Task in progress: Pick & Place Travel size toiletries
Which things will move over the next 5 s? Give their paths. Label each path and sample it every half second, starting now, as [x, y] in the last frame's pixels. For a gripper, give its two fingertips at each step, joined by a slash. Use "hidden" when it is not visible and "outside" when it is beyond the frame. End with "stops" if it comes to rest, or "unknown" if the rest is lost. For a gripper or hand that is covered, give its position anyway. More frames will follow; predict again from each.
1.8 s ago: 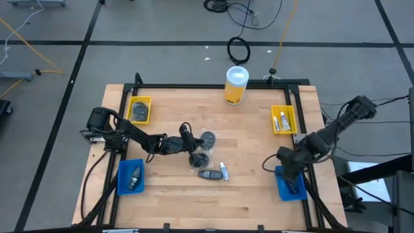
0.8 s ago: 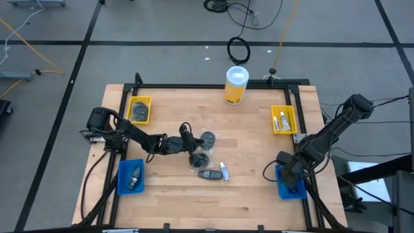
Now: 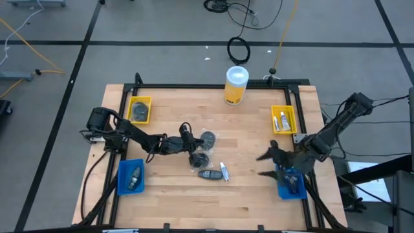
small white toothpaste tube: [224, 172] [224, 172] [224, 172] [224, 171] [227, 169] [233, 165] [236, 163] hidden hidden hidden hidden
robot's right gripper: [259, 173]/[257, 161] [241, 156]/[242, 145] [229, 166]/[230, 156] [227, 175]/[227, 164] [223, 176]/[225, 165] [233, 166]/[236, 155] [235, 165]/[239, 157] [241, 158]/[242, 155] [269, 119]/[271, 118] [281, 113]/[283, 112] [282, 112]/[287, 110]

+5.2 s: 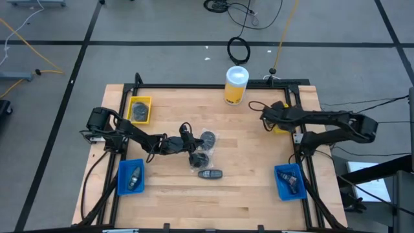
robot's left gripper: [204, 141]/[205, 142] [204, 141]/[205, 142] [204, 141]/[205, 142] [204, 141]/[205, 142] [209, 149]/[209, 150] [209, 186]/[209, 187] [211, 166]/[210, 178] [216, 167]/[216, 179] [213, 171]/[213, 180] [173, 174]/[176, 183] [129, 184]/[136, 190]
robot's right gripper: [281, 112]/[288, 109] [271, 115]/[277, 112] [266, 111]/[268, 110] [254, 111]/[254, 110] [235, 153]/[235, 153] [232, 174]/[232, 173] [231, 171]/[230, 170] [231, 171]/[230, 170] [231, 171]/[230, 170] [229, 167]/[229, 166] [226, 157]/[226, 156]

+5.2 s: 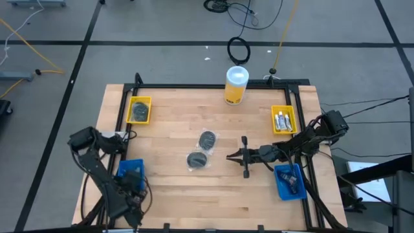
plastic-wrapped black disc: [197, 160] [197, 160] [197, 160] [197, 160] [197, 159] [197, 157] [194, 152] [183, 147] [149, 119] [135, 103] hidden
robot's left gripper: [120, 179]/[130, 183] [120, 165]/[130, 167] [118, 166]/[133, 168] [161, 154]/[170, 164] [201, 164]/[203, 176] [205, 158]/[206, 167] [201, 154]/[202, 158] [196, 147]/[197, 147] [164, 116]/[164, 116] [143, 101]/[143, 101] [138, 101]/[138, 101]

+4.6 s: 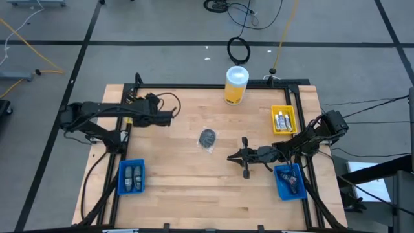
plastic-wrapped black disc: [133, 102] hidden [138, 111] stops
robot's left gripper: [140, 100]/[140, 100] [138, 100]/[139, 100] [141, 102]/[141, 102] [141, 99]/[141, 100] [134, 101]/[140, 104] [126, 102]/[132, 104] [134, 105]/[135, 105] [136, 108]/[136, 108] [151, 103]/[152, 104] [191, 126]/[192, 126] [210, 152]/[210, 157]

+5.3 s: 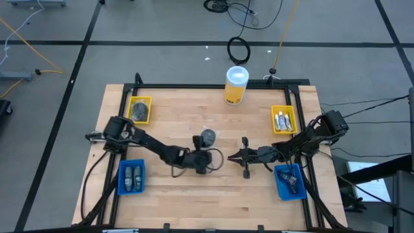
plastic-wrapped black disc: [207, 138] [206, 133] [205, 135] [206, 143] [210, 157] [214, 166] [218, 166] [222, 166] [223, 164] [212, 148] [167, 127]
robot's left gripper: [211, 145]/[212, 156] [206, 136]/[208, 143] [199, 134]/[200, 135] [205, 153]/[205, 153] [211, 159]/[211, 159] [214, 163]/[214, 163] [212, 160]/[212, 163] [226, 157]/[226, 172] [226, 158]/[227, 164] [223, 154]/[224, 156] [172, 122]/[174, 123]
robot's right gripper: [227, 158]/[227, 157] [227, 158]/[227, 157] [227, 158]/[227, 157] [227, 158]/[227, 158] [227, 163]/[227, 158] [223, 170]/[219, 159] [225, 168]/[225, 167] [232, 166]/[232, 166] [230, 164]/[230, 163] [228, 154]/[228, 150] [234, 155]/[233, 151]

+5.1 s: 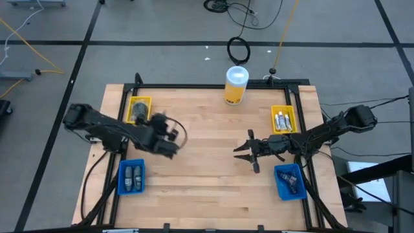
plastic-wrapped black disc: [157, 123] [136, 108] [135, 106] [138, 111] stops
robot's left gripper: [162, 117]/[164, 118] [138, 104]/[140, 104] [139, 102]/[140, 102] [141, 102]/[142, 102] [140, 102]/[142, 102] [141, 104]/[143, 104] [135, 102]/[145, 102] [133, 99]/[143, 99] [136, 105]/[137, 105] [139, 105]/[139, 105] [154, 102]/[154, 102]

